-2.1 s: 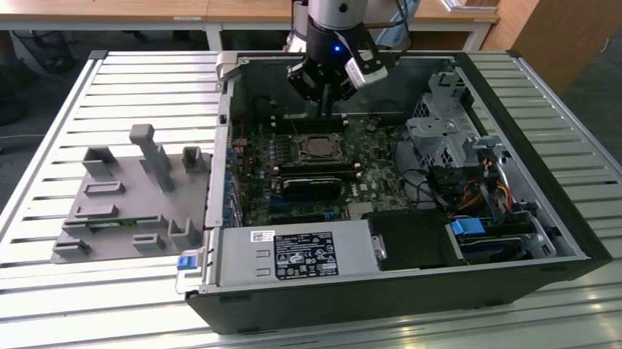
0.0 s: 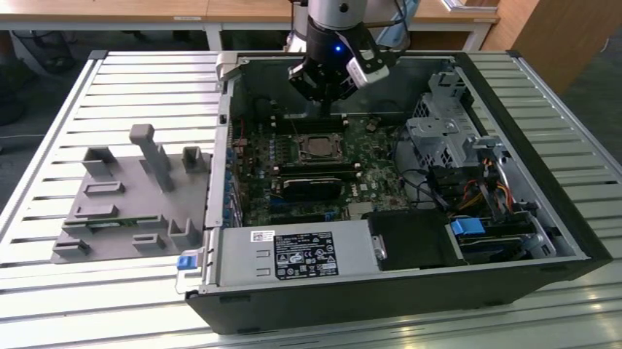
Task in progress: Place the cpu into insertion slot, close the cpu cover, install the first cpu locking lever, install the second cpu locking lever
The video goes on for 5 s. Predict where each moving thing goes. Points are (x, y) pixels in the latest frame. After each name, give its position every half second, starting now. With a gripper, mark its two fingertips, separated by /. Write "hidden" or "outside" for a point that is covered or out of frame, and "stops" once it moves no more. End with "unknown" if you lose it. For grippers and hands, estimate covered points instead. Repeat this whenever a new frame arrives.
gripper: (326, 116)/(323, 117) (326, 116)/(322, 117) (328, 116)/(321, 117) (324, 116)/(324, 116) (324, 116)/(324, 116) (324, 117)/(323, 117) (320, 117)/(320, 117) (318, 115)/(318, 115) (315, 115)/(315, 115) (310, 115)/(310, 115) (323, 116)/(322, 116)

